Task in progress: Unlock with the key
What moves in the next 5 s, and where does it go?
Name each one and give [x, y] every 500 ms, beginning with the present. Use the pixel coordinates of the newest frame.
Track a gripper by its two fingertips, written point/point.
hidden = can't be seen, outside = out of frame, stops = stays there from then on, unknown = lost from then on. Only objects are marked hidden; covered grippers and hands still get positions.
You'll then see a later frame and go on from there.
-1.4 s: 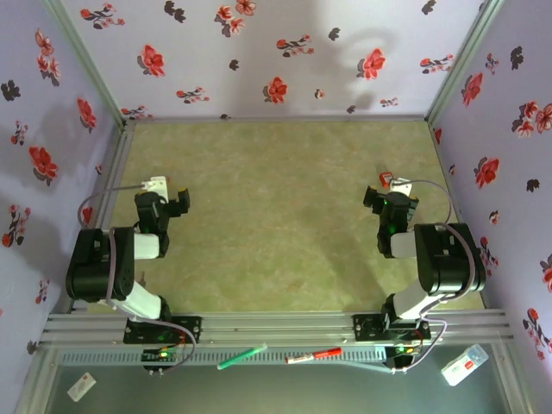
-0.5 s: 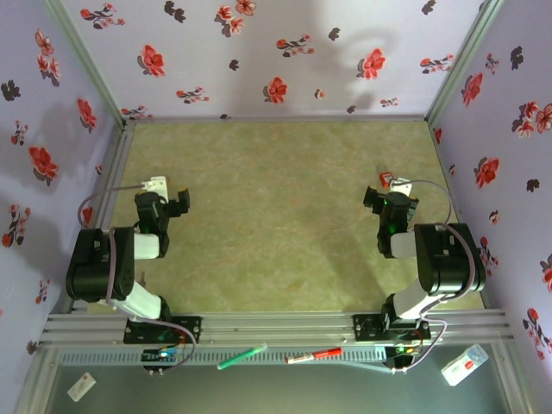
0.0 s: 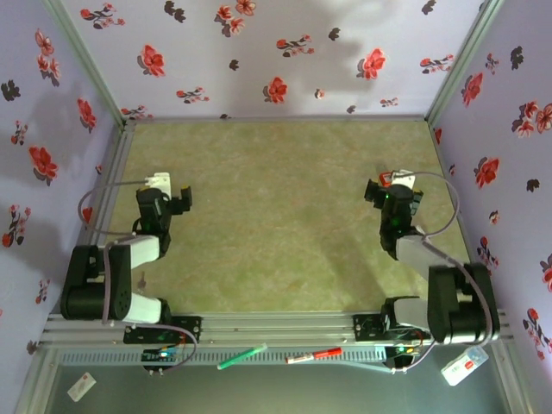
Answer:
robot's left gripper: [152, 188]/[183, 187] [173, 158]/[204, 156] [200, 179]/[227, 177] [201, 180]/[228, 178] [201, 180]/[228, 178] [204, 181]/[231, 180] [204, 182]/[231, 180] [204, 183]/[231, 181] [214, 187]/[237, 181] [270, 176]/[280, 158] [284, 185]/[285, 159]
robot's right gripper: [378, 182]/[408, 189] [395, 186]/[423, 205] [434, 265]/[440, 286] [432, 273]/[436, 287] [436, 261]/[441, 278] [433, 260]/[437, 277] [431, 264]/[435, 276] [433, 271]/[433, 272] [437, 241]/[437, 242] [357, 166]/[357, 167] [295, 161]/[295, 162]

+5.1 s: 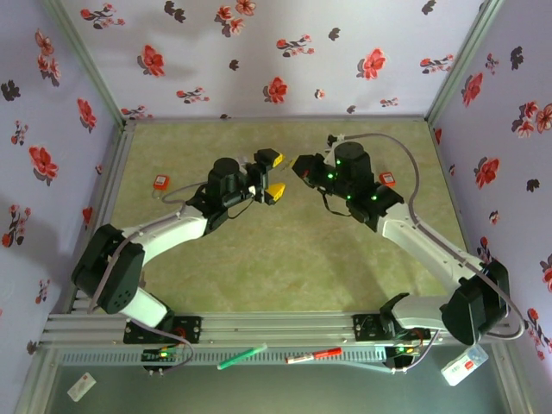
small metal key with ring: [289, 165] [287, 169] [285, 173] [279, 164] [278, 157] [279, 157] [282, 160] [284, 163] [287, 167] [295, 177] [304, 190]
robot's left gripper: [284, 183]/[284, 157] [284, 176]/[283, 159] [283, 165]/[283, 165] [275, 160]/[275, 160] [274, 145]/[274, 145] [280, 147]/[280, 147] [284, 148]/[284, 148] [285, 148]/[286, 148] [258, 156]/[268, 140] [159, 138]/[187, 122] [146, 172]/[173, 170]
robot's right gripper: [293, 163]/[293, 163] [289, 169]/[289, 170] [289, 176]/[289, 176] [285, 165]/[294, 176] [282, 156]/[283, 167] [283, 158]/[283, 165] [285, 159]/[285, 163] [287, 160]/[287, 161] [292, 166]/[292, 166] [302, 185]/[302, 185] [312, 197]/[312, 198]

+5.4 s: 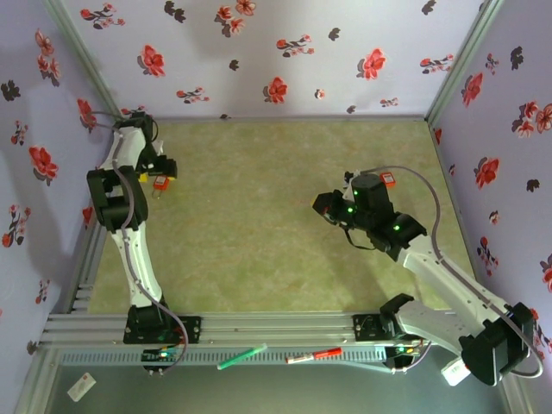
red padlock: [160, 185] [160, 185] [160, 186] [162, 190] hidden hidden hidden hidden hidden hidden [299, 210]
robot's left gripper: [147, 180]/[170, 179] [152, 184]/[170, 184] [155, 185]/[167, 185] [165, 186]/[174, 186] [243, 178]/[248, 188] [284, 195]/[283, 206] [297, 196]/[296, 208] [297, 197]/[296, 208] [296, 200]/[296, 211] [296, 199]/[296, 210] [299, 204]/[300, 215]
robot's right gripper: [314, 203]/[314, 203] [314, 203]/[314, 203] [314, 204]/[315, 204] [321, 205]/[322, 206] [336, 192]/[337, 192] [319, 207]/[320, 208] [314, 203]/[314, 203] [313, 203]/[314, 203] [312, 204]/[312, 204] stops

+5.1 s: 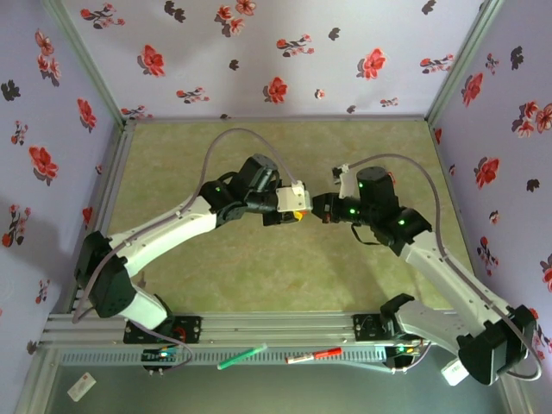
red padlock: [299, 210] [298, 194] [298, 190] [300, 200] [299, 204] [298, 206] [298, 208] [298, 205] [299, 196] [298, 196] [295, 202]
small metal key with ring: [310, 208] [309, 195] [310, 190] [314, 195] [312, 199] [309, 203] [308, 204] [308, 203] [309, 197] [307, 197] [305, 202]
robot's left gripper: [300, 202]/[301, 213] [297, 198]/[299, 209] [299, 185]/[302, 195] [306, 193]/[309, 204] [297, 193]/[300, 204] [299, 198]/[301, 209] [298, 200]/[299, 211] [298, 202]/[299, 213] [298, 198]/[301, 209] [300, 190]/[302, 200] [290, 195]/[293, 206]
robot's right gripper: [308, 205]/[309, 205] [305, 201]/[305, 201] [308, 191]/[308, 192] [316, 192]/[322, 201] [322, 194]/[333, 203] [315, 201]/[325, 202] [303, 201]/[307, 201] [307, 204]/[307, 204] [306, 201]/[307, 202] [309, 195]/[309, 197] [329, 185]/[341, 196]

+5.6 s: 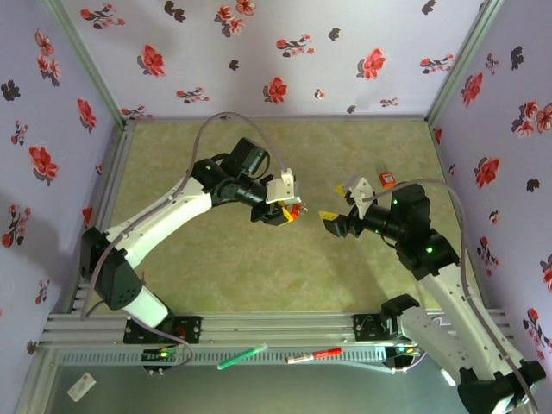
red padlock: [292, 210] [291, 214] [291, 216] [290, 219] [289, 222] [289, 224] [291, 226] [293, 228] stops
small metal key with ring: [303, 209] [302, 215] [302, 216] [302, 218] [300, 220] [300, 221] [302, 221] [303, 221] stops
robot's left gripper: [291, 207]/[291, 217] [290, 213]/[290, 223] [291, 214]/[290, 224] [293, 217]/[291, 227] [289, 221]/[288, 231] [292, 216]/[292, 216] [287, 213]/[287, 214] [276, 210]/[282, 243] [293, 207]/[299, 236] [302, 223]/[303, 229] [302, 225]/[303, 231]
robot's right gripper: [321, 212]/[335, 191] [310, 218]/[317, 195] [303, 228]/[306, 207] [301, 223]/[302, 212] [300, 222]/[300, 221] [297, 220]/[298, 219] [298, 220]/[298, 219] stops

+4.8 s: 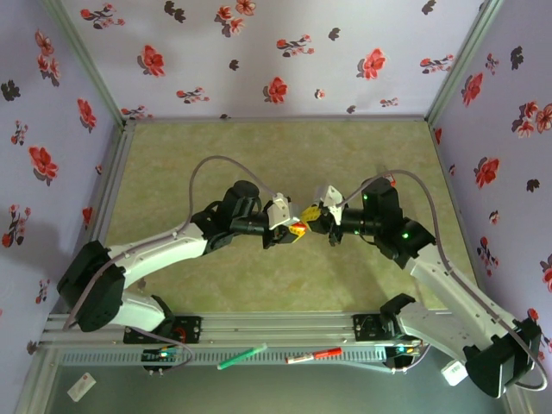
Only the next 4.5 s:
red padlock: [297, 227] [297, 225] [297, 227] [297, 225] [294, 225] [291, 216] [289, 207] [289, 192] [292, 169] [310, 166]
small metal key with ring: [307, 222] [306, 220] [307, 222] [307, 221] [304, 222] [301, 212] [298, 203] [298, 192] [302, 179] [321, 175]
robot's left gripper: [302, 225]/[303, 230] [303, 223]/[304, 229] [302, 226]/[303, 232] [301, 220]/[302, 227] [302, 227]/[301, 233] [293, 223]/[293, 228] [288, 214]/[288, 221] [283, 190]/[285, 196] [291, 162]/[292, 167] [313, 158]/[313, 161]
robot's right gripper: [302, 218]/[302, 217] [302, 219]/[304, 215] [302, 221]/[302, 220] [302, 217]/[302, 216] [301, 220]/[301, 220] [291, 217]/[292, 216] [289, 215]/[290, 213] [305, 222]/[318, 210] [304, 184]/[312, 195] [330, 169]/[334, 181]

